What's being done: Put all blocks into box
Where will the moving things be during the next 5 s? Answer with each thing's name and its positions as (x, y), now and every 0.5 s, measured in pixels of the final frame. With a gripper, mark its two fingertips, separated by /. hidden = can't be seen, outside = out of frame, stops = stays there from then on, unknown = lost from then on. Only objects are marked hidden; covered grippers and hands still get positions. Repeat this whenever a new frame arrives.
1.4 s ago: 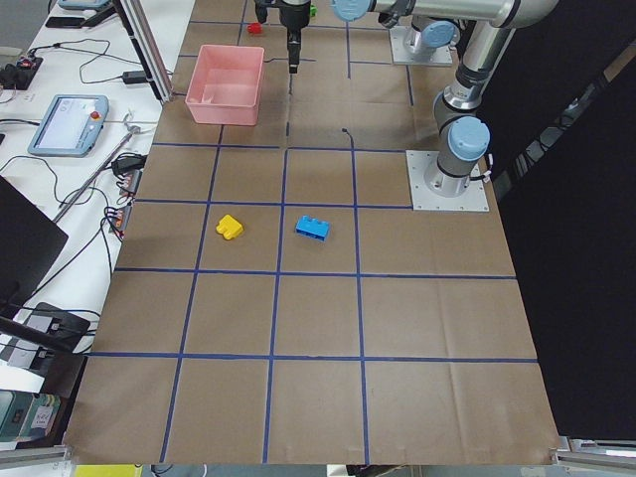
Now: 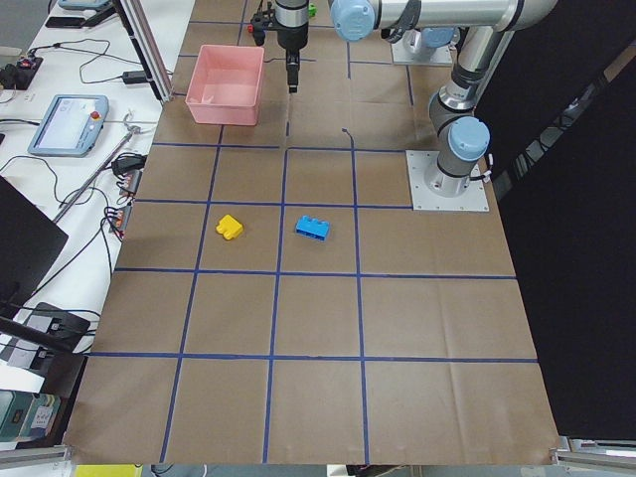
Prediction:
blue block: (312, 228) (312, 228) (312, 228) (312, 228) (312, 228) (312, 228) (312, 228) (306, 223) (300, 218) (290, 205) (264, 154)
robot's left gripper: (293, 92)/(293, 70) (293, 140)/(295, 116) (286, 181)/(293, 155) (284, 217)/(294, 193) (299, 232)/(309, 209) (307, 235)/(318, 213) (310, 242)/(322, 220) (314, 241)/(322, 225) (310, 239)/(317, 224) (294, 215)/(300, 199) (265, 157)/(269, 141)
robot's right gripper: outside outside outside outside outside outside outside (307, 5)/outside (312, 10)/(306, 2) (315, 14)/(309, 5) (315, 14)/(309, 6)

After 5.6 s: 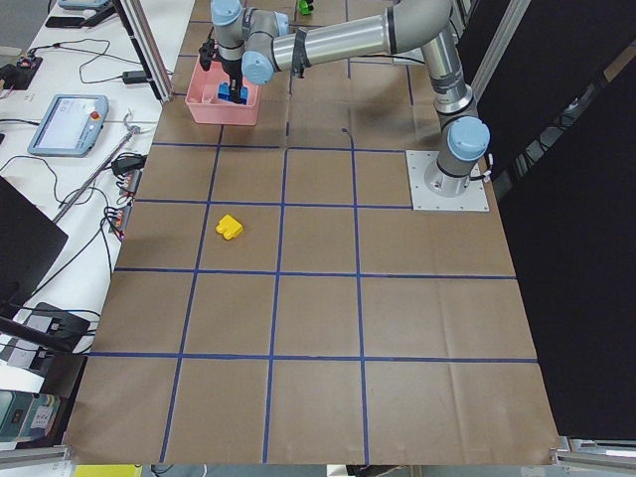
yellow block: (230, 228) (230, 228) (230, 228) (230, 228) (230, 228) (230, 228) (230, 228) (229, 226) (229, 224) (224, 181) (220, 132)
green block: (305, 7) hidden hidden hidden (251, 7) (245, 41) (237, 78) (236, 83) (235, 83) hidden hidden
robot's left gripper: (239, 103)/(240, 89) (235, 91)/(236, 77) (231, 100)/(233, 80) (220, 144)/(222, 123) (224, 198)/(236, 176) (221, 225)/(241, 207) (222, 235)/(242, 218) (224, 239)/(242, 223) (224, 235)/(237, 223) (224, 214)/(234, 200) (219, 147)/(224, 134)
robot's right gripper: (312, 11)/(307, 5) outside outside outside (256, 12)/(258, 2) (241, 52)/(244, 43) (239, 67)/(242, 55) (236, 56)/(239, 44) (239, 26)/(239, 14) (245, 12)/(241, 1) (249, 24)/(244, 13)

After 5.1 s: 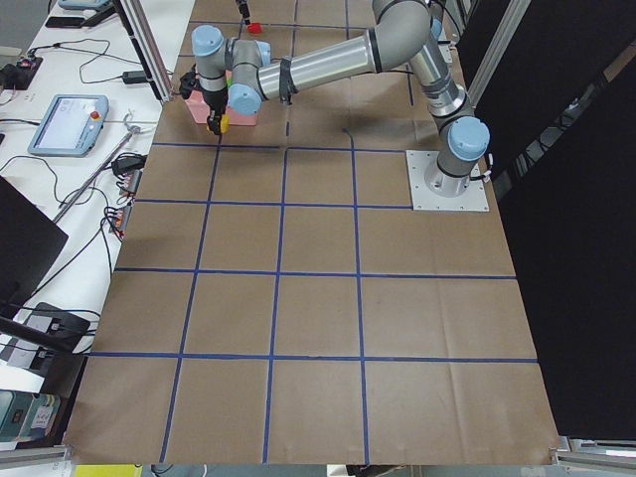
yellow block: (219, 123) (229, 114) (239, 104) (246, 97) stops
red block: (254, 28) hidden hidden hidden hidden (240, 18) (240, 47) (239, 59) (239, 56) (240, 59) (243, 69)
robot's left gripper: (219, 134)/(223, 122) (228, 95)/(230, 83) (231, 91)/(234, 76) (240, 86)/(243, 68) (271, 80)/(273, 61) (296, 66)/(297, 47) stops
robot's right gripper: (249, 26)/(245, 15) (253, 33)/(250, 24) (256, 35)/(254, 28) (253, 31)/(252, 27) (245, 14)/(244, 10) (239, 22)/(239, 17) (238, 58)/(241, 53) (234, 72)/(240, 61) (234, 70)/(240, 57) (235, 66)/(235, 53) (236, 57)/(234, 42)

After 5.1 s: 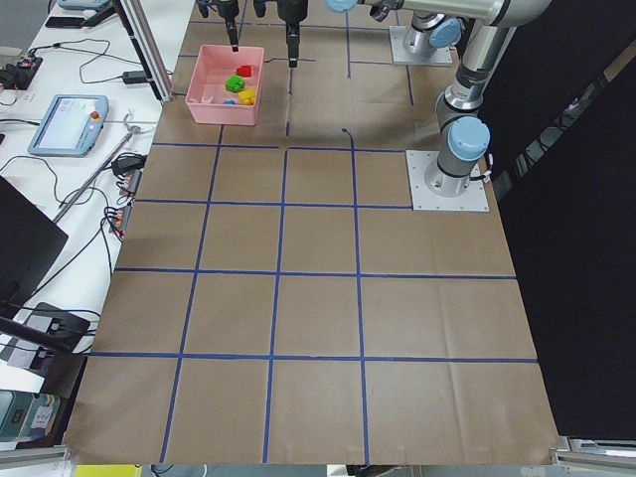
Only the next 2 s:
robot's right gripper: (238, 52)/(235, 37) (262, 20)/(261, 6) outside outside outside

